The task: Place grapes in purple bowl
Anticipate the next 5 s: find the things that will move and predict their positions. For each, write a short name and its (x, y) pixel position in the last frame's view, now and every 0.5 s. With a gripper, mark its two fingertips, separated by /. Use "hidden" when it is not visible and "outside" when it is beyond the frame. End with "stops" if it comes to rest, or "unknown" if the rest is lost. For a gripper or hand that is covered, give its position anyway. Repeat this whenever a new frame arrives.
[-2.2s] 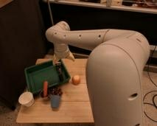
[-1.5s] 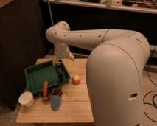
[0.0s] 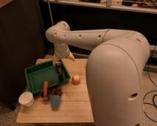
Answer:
robot's right gripper: (55, 64)/(72, 60) (55, 63)/(72, 60) (54, 65)/(71, 63) (58, 71)/(75, 70) (58, 80)/(76, 79) (57, 84)/(72, 84) (53, 84)/(68, 85) (50, 87)/(66, 87) (51, 88)/(67, 88) (54, 89)/(65, 90) (57, 89)/(59, 89)

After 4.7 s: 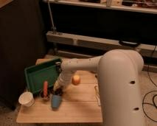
bunch of dark red grapes: (58, 93) (58, 93) (62, 93) (63, 89) (64, 86) (73, 82) (86, 77) (100, 71) (100, 70) (100, 69) (99, 52)
robot's right gripper: (56, 89)/(63, 89) (58, 89)/(59, 89) (59, 86)/(60, 86) (64, 78)/(65, 78) (64, 75)/(65, 75) (64, 75)/(65, 75) (83, 69)/(84, 69) (100, 62)/(101, 62) (101, 61)/(102, 61) (101, 59)/(102, 59) (99, 44)/(100, 44)

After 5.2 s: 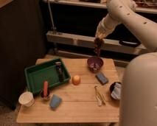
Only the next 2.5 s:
bunch of dark red grapes: (98, 46) (97, 40) (96, 43) (95, 48) (96, 50) (95, 62)
robot's right gripper: (98, 37)/(99, 37) (97, 31)/(98, 31) (96, 34)/(97, 35) (95, 39)/(96, 40) (96, 41)/(97, 42) (98, 43)/(98, 44)

